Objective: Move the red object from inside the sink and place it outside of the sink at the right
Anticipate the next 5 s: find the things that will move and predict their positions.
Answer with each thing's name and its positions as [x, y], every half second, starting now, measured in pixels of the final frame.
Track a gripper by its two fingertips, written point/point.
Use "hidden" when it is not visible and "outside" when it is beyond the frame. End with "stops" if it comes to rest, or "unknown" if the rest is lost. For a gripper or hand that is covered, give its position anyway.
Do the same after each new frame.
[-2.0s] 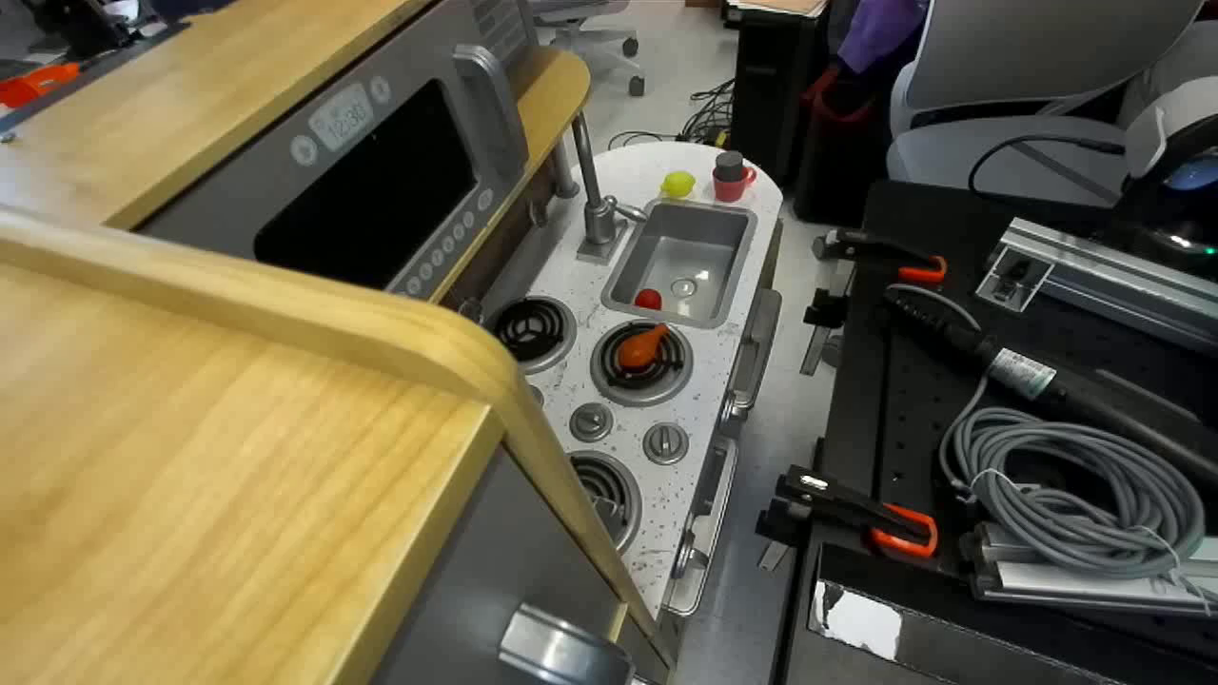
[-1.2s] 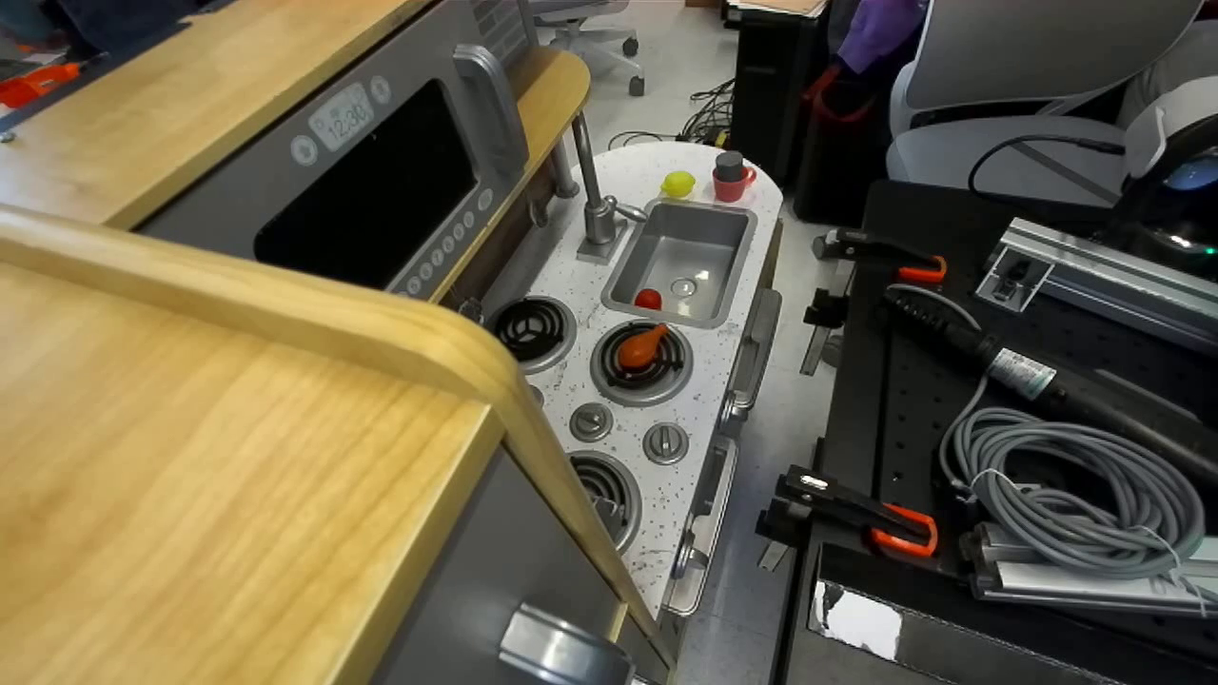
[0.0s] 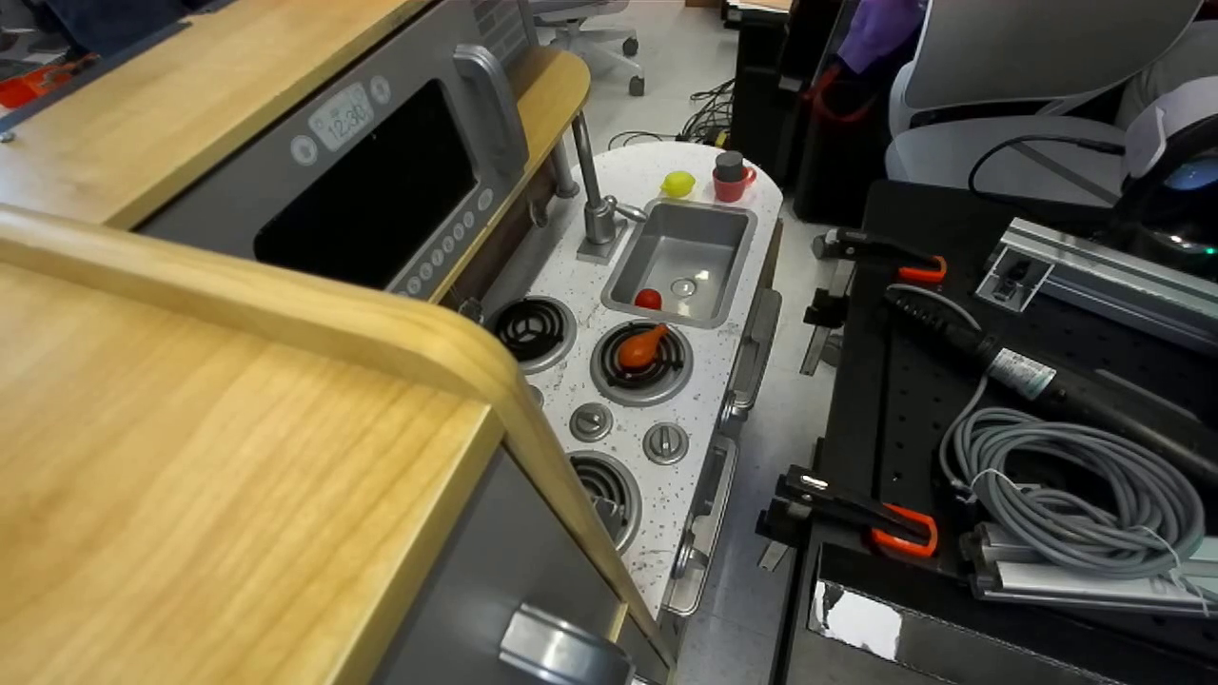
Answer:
gripper: [794, 49]/[782, 106] [779, 139]/[768, 194] [764, 197]/[752, 247] [728, 218]/[718, 266] [688, 239]/[678, 286] [671, 256]/[658, 301] [660, 263]/[645, 306] [654, 262]/[639, 304] [673, 261]/[658, 301] [675, 272]/[660, 312] [667, 274]/[656, 306]

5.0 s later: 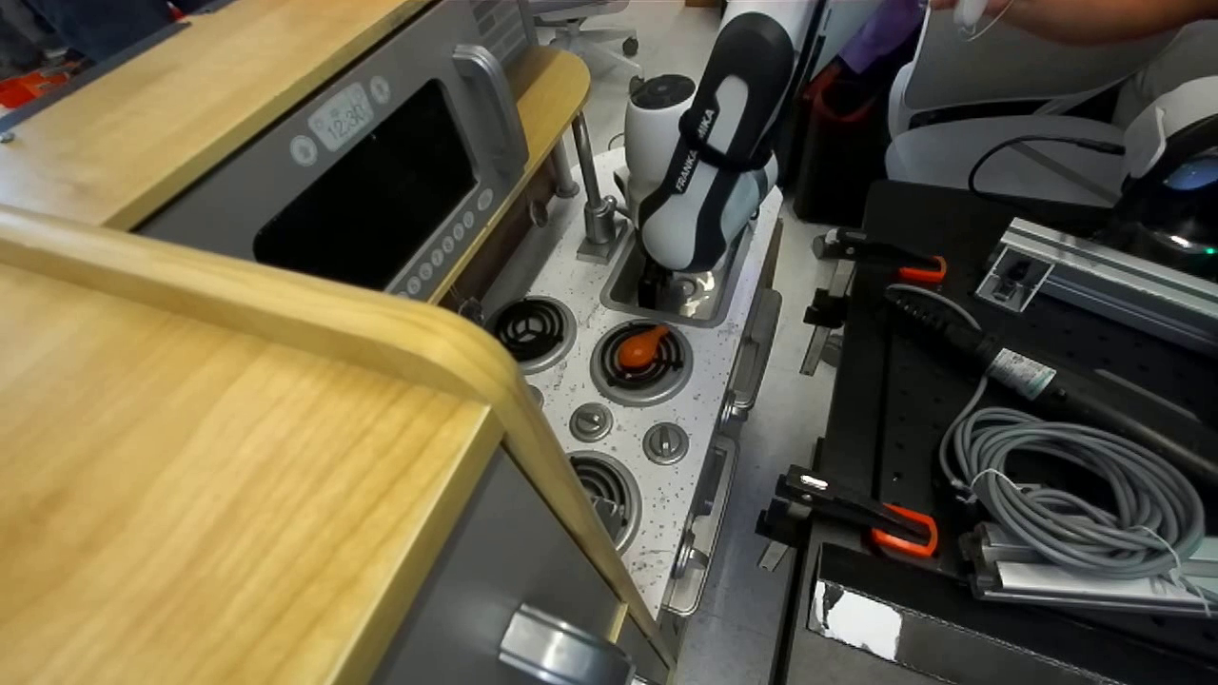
red toy strawberry: [651, 289] [651, 272] [658, 226] [667, 173] [701, 137] [722, 119] [715, 131] [707, 144] [703, 154] stops
gripper: [667, 274]/[656, 306] [660, 278]/[658, 287] [672, 250]/[671, 254] [675, 199]/[674, 203] [720, 139]/[718, 143] [738, 111]/[735, 115] [730, 127]/[726, 131] [716, 146]/[713, 149] [712, 169]/[709, 172] [711, 162]/[695, 174] [710, 136]/[673, 164]

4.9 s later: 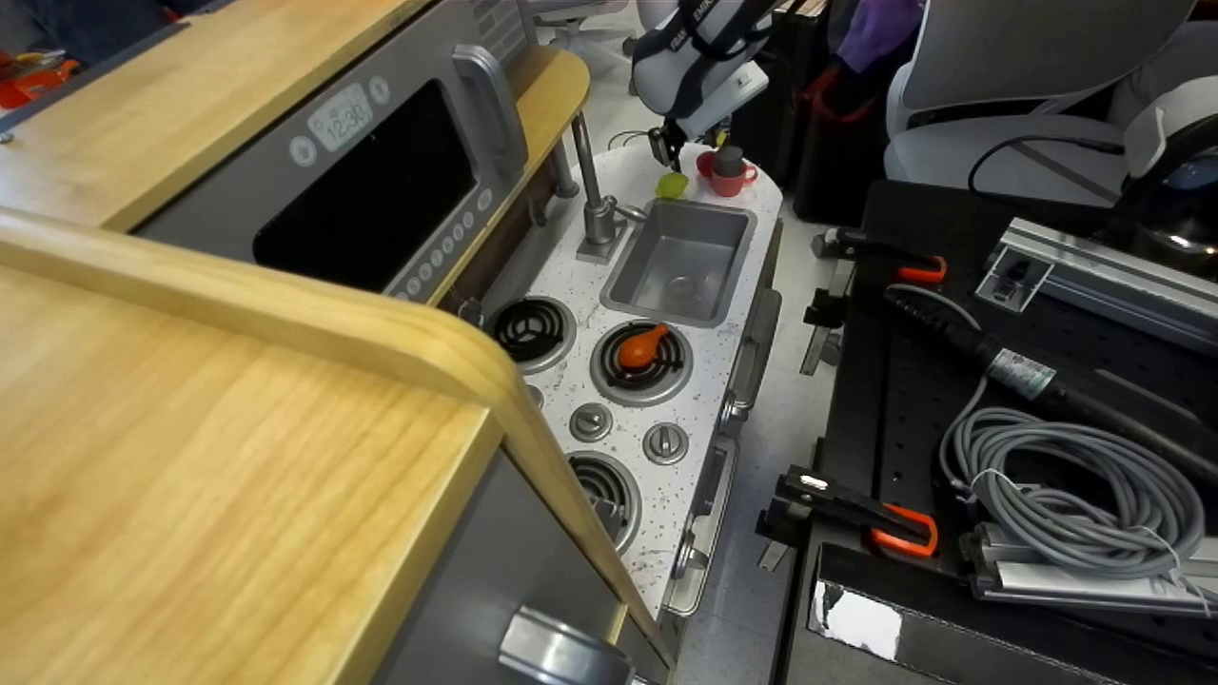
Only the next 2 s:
gripper: [711, 144]/[679, 168] [706, 124]/[668, 154] [703, 91]/[667, 124] [717, 70]/[685, 108] [739, 84]/[715, 124]

